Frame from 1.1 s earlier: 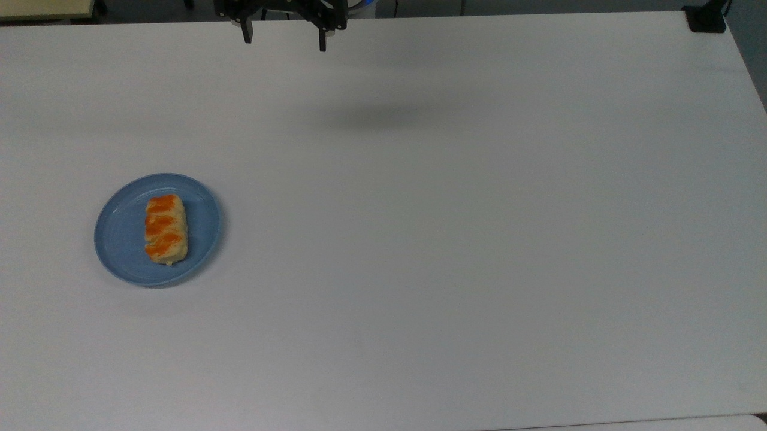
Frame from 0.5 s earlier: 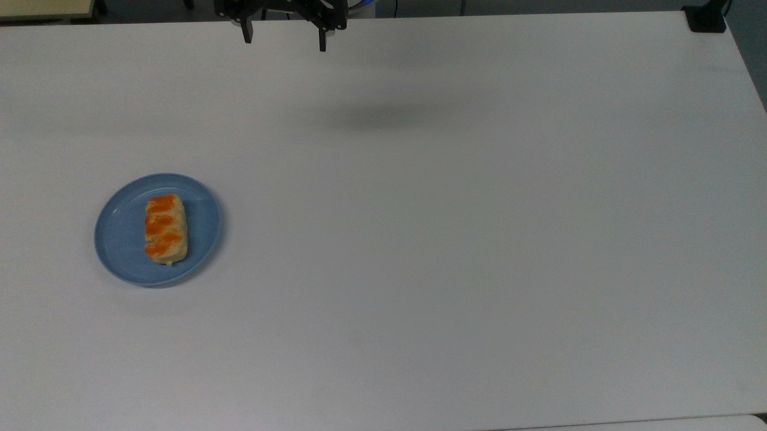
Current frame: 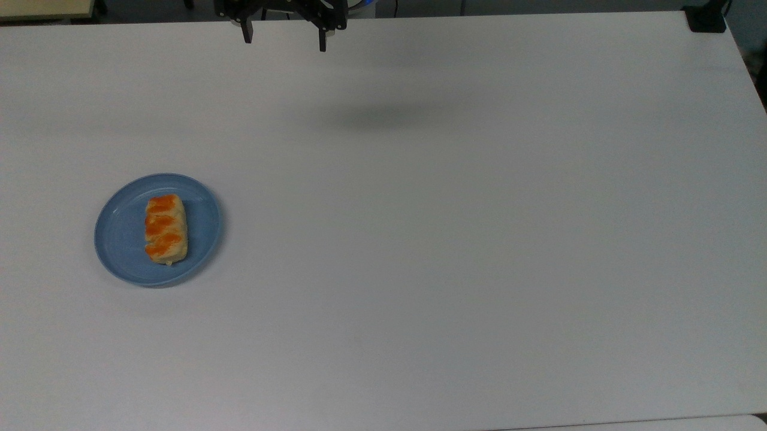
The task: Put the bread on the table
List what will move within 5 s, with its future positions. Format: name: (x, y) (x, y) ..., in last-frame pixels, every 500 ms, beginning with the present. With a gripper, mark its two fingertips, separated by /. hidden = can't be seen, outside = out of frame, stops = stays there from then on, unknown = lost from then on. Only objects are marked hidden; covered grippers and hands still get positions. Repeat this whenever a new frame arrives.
toasted bread roll: (167, 230) (167, 230) (167, 230) (167, 230) (167, 230) (167, 230) (163, 231) (155, 230) (204, 231) (298, 241) (321, 247)
gripper: (252, 38)/(319, 45) (252, 38)/(319, 45) (241, 45)/(309, 48) (187, 100)/(253, 101) (148, 174)/(207, 178) (139, 212)/(194, 216) (143, 226)/(187, 229) (142, 231)/(170, 233) (176, 223)/(206, 225) (297, 236)/(327, 238) (293, 243)/(342, 246)

